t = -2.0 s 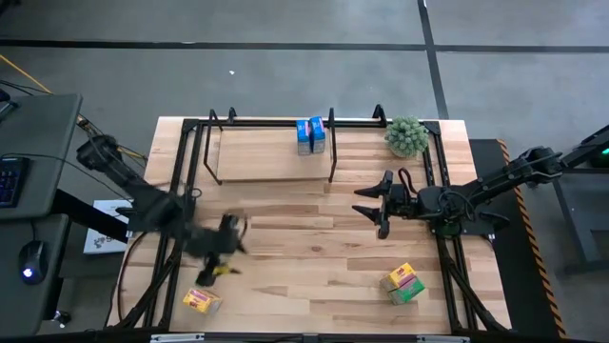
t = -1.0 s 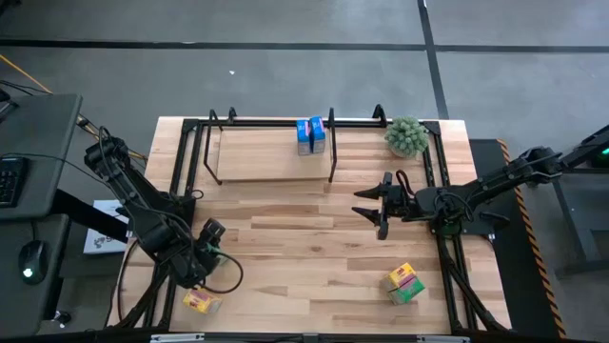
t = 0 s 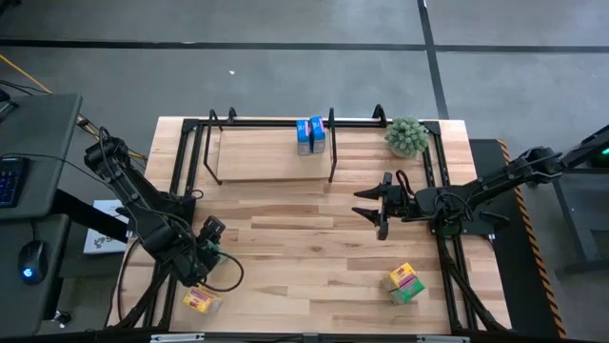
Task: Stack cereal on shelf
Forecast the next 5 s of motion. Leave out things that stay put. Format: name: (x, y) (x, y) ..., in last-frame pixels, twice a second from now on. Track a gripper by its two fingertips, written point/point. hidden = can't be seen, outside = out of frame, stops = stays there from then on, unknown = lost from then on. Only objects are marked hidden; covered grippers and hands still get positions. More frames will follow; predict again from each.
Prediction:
green cereal box: (211, 250) (214, 253) (218, 254) (232, 247) (238, 211) (238, 156) (238, 136) (232, 137) stops
robot's left gripper: (219, 242)/(209, 256) (217, 241)/(208, 256) (217, 238)/(210, 253) (232, 239)/(229, 249) (259, 189)/(259, 198) (235, 125)/(241, 129) (233, 125)/(240, 127) (225, 125)/(233, 127) (223, 125)/(231, 126) (222, 124)/(232, 127) (224, 126)/(237, 129)

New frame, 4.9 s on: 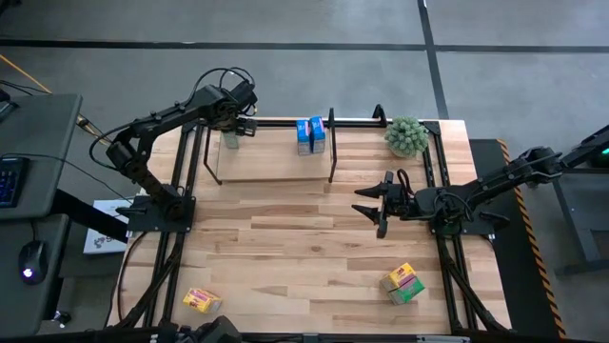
robot's left gripper: (223, 127)/(235, 130) (225, 126)/(237, 129) (225, 130)/(233, 132) (222, 131)/(232, 134) (228, 122)/(240, 125) (232, 112)/(245, 116) (266, 115)/(276, 123) (283, 202)/(281, 217) stops
robot's right gripper: (352, 205)/(354, 192) (352, 205)/(354, 192) (352, 205)/(354, 192) (352, 205)/(354, 192) (352, 205)/(354, 192) (352, 205)/(354, 193) (352, 203)/(355, 190) (352, 204)/(354, 191) (363, 250)/(362, 236) (402, 305)/(407, 292) (406, 291)/(408, 289)

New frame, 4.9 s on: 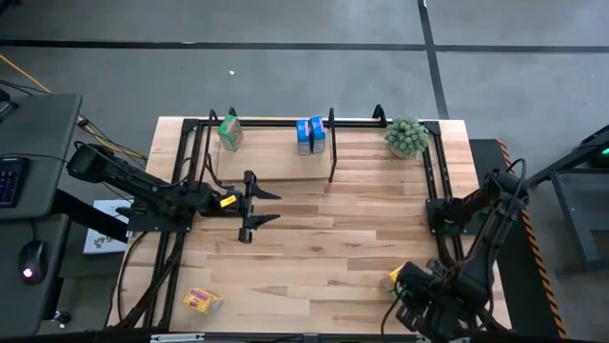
green cereal box: (406, 291) (407, 292) (407, 293) (407, 293) hidden hidden hidden (422, 300) (419, 298) (416, 296) (413, 294)
robot's right gripper: (403, 297)/(407, 291) (403, 294)/(403, 294) (408, 289)/(408, 289) (407, 292)/(407, 292) (421, 297)/(421, 297) (426, 300)/(426, 300) (427, 308)/(427, 308) (436, 304)/(443, 301) (416, 293)/(442, 288) (416, 294)/(443, 289) (412, 296)/(437, 291)

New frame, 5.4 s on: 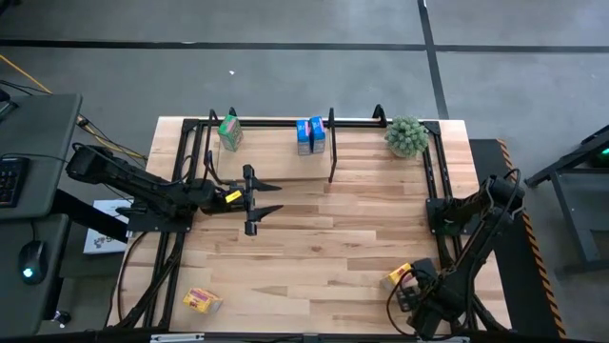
green cereal box: (413, 294) (417, 300) (383, 274) (350, 248) (316, 222) (308, 200) (301, 179) (296, 166) hidden hidden hidden
robot's left gripper: (282, 190)/(283, 206) (282, 190)/(283, 205) (282, 190)/(283, 205) (281, 194)/(281, 210) (243, 214)/(235, 232) (239, 181)/(242, 197) (241, 173)/(246, 187) (254, 170)/(260, 184) (267, 187)/(269, 201) (284, 205)/(284, 219) (294, 201)/(294, 215)
robot's right gripper: (416, 297)/(437, 292) (421, 311)/(432, 306) (371, 286)/(374, 277) (341, 223)/(345, 212) (319, 222)/(324, 211) (298, 184)/(303, 174) (298, 171)/(303, 162) (297, 186)/(301, 177) (319, 214)/(322, 204) (313, 220)/(313, 209) (308, 225)/(308, 214)

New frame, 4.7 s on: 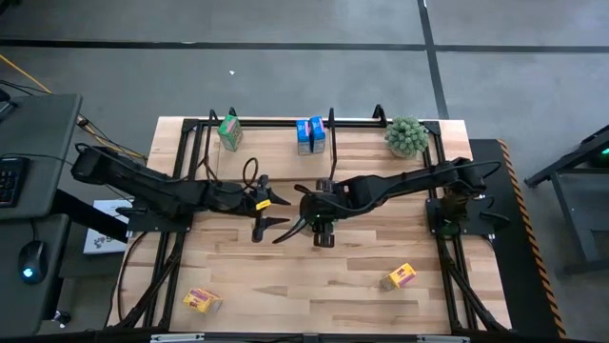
green cereal box: hidden hidden hidden hidden hidden hidden (302, 213) (296, 212) (289, 209) (285, 201) (280, 183)
robot's left gripper: (291, 205)/(290, 219) (297, 204)/(296, 220) (301, 212)/(298, 230) (301, 216)/(297, 234) (301, 212)/(298, 230) (301, 215)/(299, 227) (299, 214)/(298, 223) (288, 208)/(287, 217) (281, 206)/(280, 215) (281, 198)/(280, 207) (281, 178)/(282, 188)
robot's right gripper: (309, 224)/(310, 212) (307, 225)/(308, 213) (304, 227)/(304, 216) (302, 226)/(303, 215) (296, 228)/(297, 217) (296, 229)/(296, 218) (306, 229)/(307, 213) (322, 223)/(323, 205) (347, 210)/(352, 193) (366, 218)/(373, 204) (344, 203)/(349, 187)

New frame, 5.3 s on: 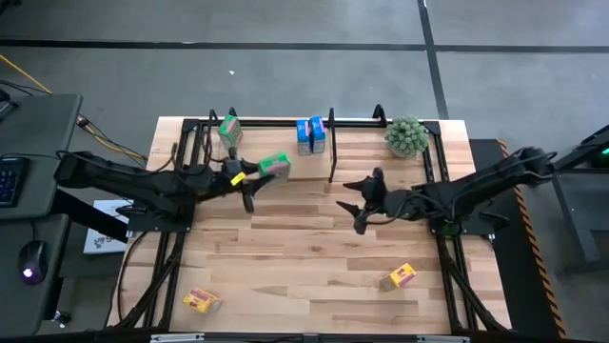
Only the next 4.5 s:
green cereal box: (274, 167) (257, 152) (250, 139) stops
robot's left gripper: (271, 166)/(274, 175) (245, 148)/(253, 152) (245, 141)/(252, 143) (246, 140)/(254, 142) (244, 137)/(253, 139) (243, 135)/(255, 138) (246, 131)/(258, 136) (232, 137)/(235, 138) (215, 132)/(215, 132) (218, 106)/(218, 106)
robot's right gripper: (336, 201)/(342, 186) (324, 204)/(331, 188) stops

